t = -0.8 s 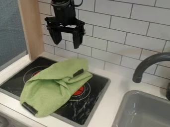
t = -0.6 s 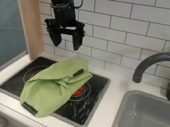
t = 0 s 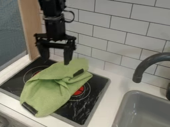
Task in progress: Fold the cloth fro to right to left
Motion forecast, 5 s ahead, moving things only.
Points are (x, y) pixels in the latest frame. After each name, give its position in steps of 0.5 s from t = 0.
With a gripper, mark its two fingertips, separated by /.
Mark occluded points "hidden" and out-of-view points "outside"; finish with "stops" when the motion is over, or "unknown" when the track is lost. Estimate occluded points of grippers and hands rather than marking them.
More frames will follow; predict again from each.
green cloth: (54, 86) (54, 86) (54, 86) (54, 86) (54, 86) (55, 86) (56, 86) (58, 85) (59, 84) (61, 80) (64, 73)
black robot gripper: (45, 62)/(66, 65) (25, 82)/(51, 85) (21, 95)/(46, 98) (15, 101)/(39, 106) (11, 104)/(35, 109) (18, 104)/(39, 108) (23, 104)/(41, 108) (27, 104)/(39, 107) (30, 105)/(37, 106) (37, 95)/(41, 95) (45, 78)/(49, 79)

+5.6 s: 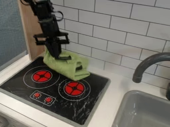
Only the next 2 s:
black robot gripper: (55, 58)/(58, 59) (57, 63)/(61, 64) (58, 67)/(63, 68) (54, 62)/(67, 63) (52, 53)/(68, 54)

